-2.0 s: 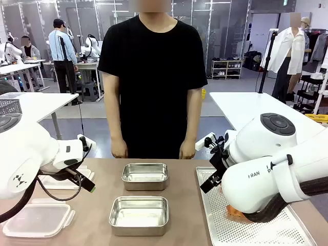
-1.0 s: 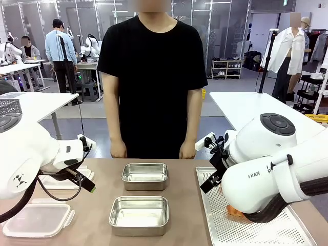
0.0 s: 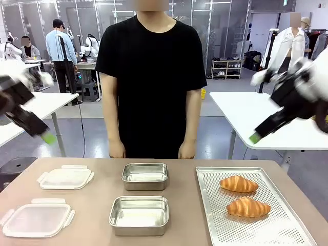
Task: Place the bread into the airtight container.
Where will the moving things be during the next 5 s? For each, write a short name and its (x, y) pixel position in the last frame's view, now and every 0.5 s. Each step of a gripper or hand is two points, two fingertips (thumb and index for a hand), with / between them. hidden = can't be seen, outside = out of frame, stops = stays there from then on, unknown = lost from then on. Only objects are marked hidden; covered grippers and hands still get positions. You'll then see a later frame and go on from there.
robot's left gripper: (51, 141)/(37, 133) outside outside stops
robot's right gripper: (274, 129)/(256, 138) outside outside outside outside (294, 122)/(314, 157) (258, 148)/(272, 175) (251, 162)/(261, 185) (247, 177)/(255, 199) (247, 189)/(254, 211) (247, 190)/(253, 211)

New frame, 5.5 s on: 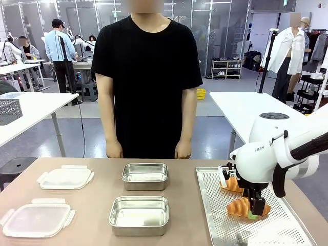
golden croissant: (248, 208) (248, 208) (248, 208) (245, 199) (241, 188) (238, 177) (204, 177) (170, 177) (143, 198) (134, 204) (135, 210)
robot's right gripper: (246, 197)/(251, 217) (246, 200)/(251, 219) (247, 202)/(251, 218) (246, 201)/(250, 216) (246, 184)/(249, 199) (236, 169)/(239, 184) (209, 162)/(212, 178) (171, 166)/(170, 183) (144, 187)/(140, 205) (136, 194)/(130, 212) (136, 197)/(130, 217)

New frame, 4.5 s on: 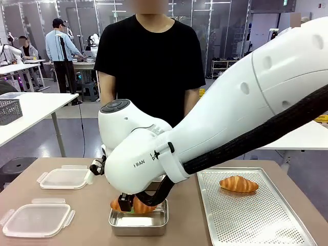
golden croissant: (134, 204) (135, 210) (137, 217) stops
clear plastic snap lid: (38, 219) (38, 219) (38, 219) (38, 219) (38, 219) (38, 219) (38, 219) (38, 219) (38, 219) (38, 219) (77, 201)
hand on the left: (124, 156)/(121, 161) (125, 156)/(122, 161) (126, 156)/(123, 161) (128, 156)/(125, 161) (129, 156)/(126, 161) (133, 156)/(129, 161) (137, 156)/(133, 160) (132, 156)/(128, 160) (99, 156)/(93, 160) (59, 186)/(50, 194) (75, 185)/(68, 196)
hand on the right: (178, 157)/(181, 161) (179, 157)/(182, 161) (181, 157)/(184, 161) (182, 157)/(185, 161) (184, 157)/(187, 161) (188, 157)/(191, 161) (191, 157)/(194, 161) (192, 157)/(196, 161) (192, 157)/(196, 160) (180, 156)/(184, 159) (171, 161)/(178, 165)
robot's right gripper: (136, 194)/(130, 212) (136, 197)/(130, 217) (139, 193)/(133, 215) (142, 191)/(136, 214) (142, 191)/(136, 214) (142, 191)/(136, 214) (151, 182)/(143, 203) (198, 151)/(184, 164) (251, 117)/(226, 128) (316, 108)/(281, 117) (293, 145)/(266, 153)

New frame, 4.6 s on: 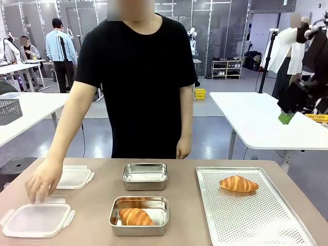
clear plastic snap lid: (38, 219) (87, 197) (137, 175) (138, 211) stops
hand on the left: (51, 194)/(40, 202) (81, 182)/(74, 195) (111, 171)/(108, 188) (115, 203)/(104, 209) (120, 201)/(105, 214) (133, 207)/(116, 223) (138, 212)/(120, 233) (130, 202)/(111, 236) (118, 196)/(103, 212) (111, 168)/(102, 169) (142, 143)/(140, 147)
hand on the right: (177, 156)/(181, 159) (169, 162)/(177, 167) (161, 168)/(173, 174) (163, 207)/(177, 211) (161, 206)/(173, 213) (148, 210)/(162, 220) (139, 212)/(158, 230) (153, 207)/(171, 233) (172, 191)/(183, 203) (192, 152)/(198, 156) (188, 150)/(191, 153)
robot's right gripper: (318, 113)/(283, 122) (287, 151)/(262, 160) (263, 165)/(244, 175) (263, 163)/(244, 173) (230, 151)/(220, 166) (241, 149)/(230, 162) outside/(314, 153) outside outside outside (295, 151)/(279, 162)

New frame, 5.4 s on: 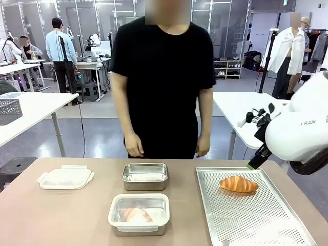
golden croissant: (239, 184) (239, 184) (239, 184) (239, 184) (239, 184) (239, 184) (239, 185) (238, 185) (238, 186) (224, 172) (209, 158)
hand on the left: (142, 153)/(140, 156) (132, 152)/(129, 153) (119, 153)/(117, 159) (109, 152)/(106, 158) (121, 155)/(118, 159) (125, 155)/(122, 160) stops
hand on the right: (197, 152)/(198, 156) (197, 156)/(200, 160) (171, 156)/(174, 161) (167, 156)/(171, 161) (175, 156)/(178, 161) (180, 157)/(183, 161) (180, 157)/(183, 161) (179, 157)/(182, 161) stops
robot's right gripper: (263, 151)/(250, 166) (248, 158)/(243, 175) (241, 165)/(244, 182) (239, 168)/(242, 184) (239, 174)/(241, 188) (236, 179)/(239, 193) (236, 183)/(238, 192) (236, 183)/(237, 192) (235, 183)/(237, 191) (231, 172)/(232, 180) (216, 151)/(216, 160)

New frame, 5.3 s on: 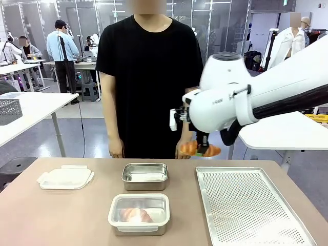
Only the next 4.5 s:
golden croissant: (200, 149) (173, 154) (146, 158) (144, 166) (144, 168) (145, 174) (146, 177) stops
robot's right gripper: (198, 145)/(198, 155) (167, 146)/(167, 155) (144, 155)/(143, 165) (143, 163)/(142, 172) (144, 163)/(142, 175) (145, 159)/(142, 175) (146, 159)/(143, 174) stops

